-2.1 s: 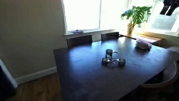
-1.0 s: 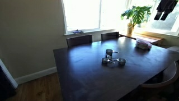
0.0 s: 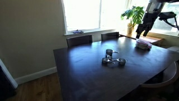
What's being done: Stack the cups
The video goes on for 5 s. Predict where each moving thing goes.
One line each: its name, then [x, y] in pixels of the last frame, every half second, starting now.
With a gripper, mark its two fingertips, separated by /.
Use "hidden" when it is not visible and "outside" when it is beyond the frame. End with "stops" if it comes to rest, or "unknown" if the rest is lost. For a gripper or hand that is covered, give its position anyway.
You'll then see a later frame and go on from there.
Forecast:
gripper: [144, 36]/[138, 38] [142, 42]/[136, 44] [134, 52]/[128, 55] [130, 54]/[124, 57] [129, 54]/[123, 56] [123, 53]/[117, 55] [118, 54]/[111, 56] [115, 55]/[109, 56] [115, 57]/[108, 59] [113, 58]/[109, 59] [111, 58]/[111, 58]

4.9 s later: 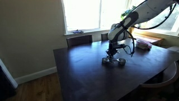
gripper: [112, 58]/[111, 58] [111, 57]/[110, 57] [110, 53]/[109, 53] [113, 54]/[110, 54] [115, 55]/[108, 56] [114, 55]/[107, 55] [114, 56]/[108, 56] [111, 58]/[108, 58] [109, 58]/[109, 58] [109, 55]/[109, 55] [110, 56]/[110, 56]

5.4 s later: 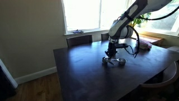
gripper: [110, 60]/[109, 60] [109, 58]/[109, 58] [109, 57]/[108, 57] [107, 58]/[107, 58] [106, 58]/[106, 58] [108, 58]/[105, 59] [108, 58]/[105, 59] [108, 58]/[105, 59] [110, 58]/[104, 59] [112, 55]/[105, 56] [113, 49]/[107, 51]

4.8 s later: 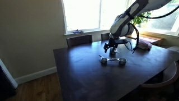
large metal measuring cup: [114, 51] [114, 51] [114, 51] [114, 51] [114, 52] [114, 52] [114, 55] [118, 57] [121, 59] stops
smallest metal measuring cup: [103, 59] [103, 59] [103, 59] [103, 59] [103, 59] [103, 59] [103, 59] [106, 61] [108, 62] stops
small metal measuring cup: [105, 61] [105, 61] [105, 61] [105, 61] [105, 61] [105, 61] [105, 61] [107, 62] [109, 64] stops
medium metal measuring cup: [121, 61] [121, 61] [121, 61] [121, 61] [121, 61] [121, 61] [121, 61] [122, 63] [122, 65] stops
gripper: [113, 52]/[106, 53] [115, 47]/[109, 49] [114, 48]/[109, 51] [112, 50]/[107, 53] [112, 52]/[107, 55] [112, 54]/[107, 56] [114, 56]/[109, 59] [117, 60]/[113, 63] [121, 63]/[117, 67] [120, 61]/[116, 65] [119, 57]/[115, 61]

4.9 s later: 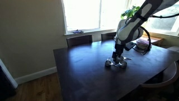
gripper: [119, 58]/[115, 61] [121, 54]/[116, 57] [122, 54]/[115, 56] [119, 57]/[112, 58] [115, 59]/[108, 59] [114, 61]/[106, 61] [110, 62]/[105, 62] [110, 61]/[106, 61] [111, 61]/[105, 61] [110, 62]/[107, 62] [113, 64]/[106, 64]

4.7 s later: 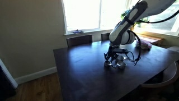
smallest metal measuring cup: [107, 63] [107, 63] [106, 63] [105, 63] [103, 64] [100, 64] stops
small metal measuring cup: [108, 64] [108, 64] [108, 65] [107, 65] [104, 65] [102, 66] stops
medium metal measuring cup: [121, 65] [121, 65] [121, 65] [120, 66] [118, 66] [116, 67] stops
gripper: [111, 63]/[107, 63] [113, 64]/[106, 64] [111, 65]/[108, 65] [109, 65]/[108, 65] [106, 67]/[105, 67] [103, 63]/[102, 63] [102, 58]/[102, 57] [114, 62]/[110, 61] [117, 64]/[110, 63] [115, 65]/[108, 64] [113, 67]/[110, 66]

